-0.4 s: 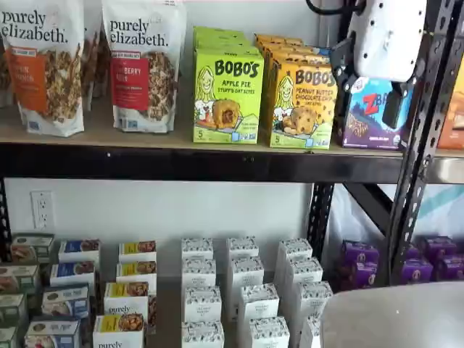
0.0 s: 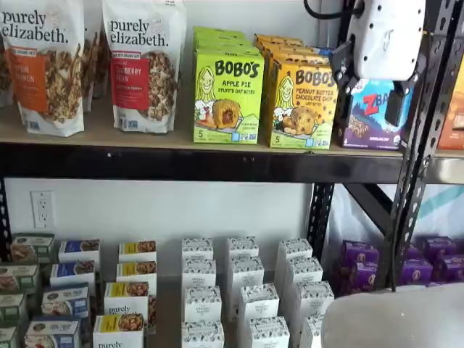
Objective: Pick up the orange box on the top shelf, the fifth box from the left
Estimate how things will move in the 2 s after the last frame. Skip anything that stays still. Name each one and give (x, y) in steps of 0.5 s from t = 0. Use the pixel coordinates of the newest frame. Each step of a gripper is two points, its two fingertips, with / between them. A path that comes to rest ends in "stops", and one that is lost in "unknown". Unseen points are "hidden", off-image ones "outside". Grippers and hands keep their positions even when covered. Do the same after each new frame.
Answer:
white gripper with black fingers: (340, 120)/(393, 125) (334, 111)/(381, 114) (319, 91)/(362, 94) (308, 77)/(349, 82) (301, 70)/(341, 75)

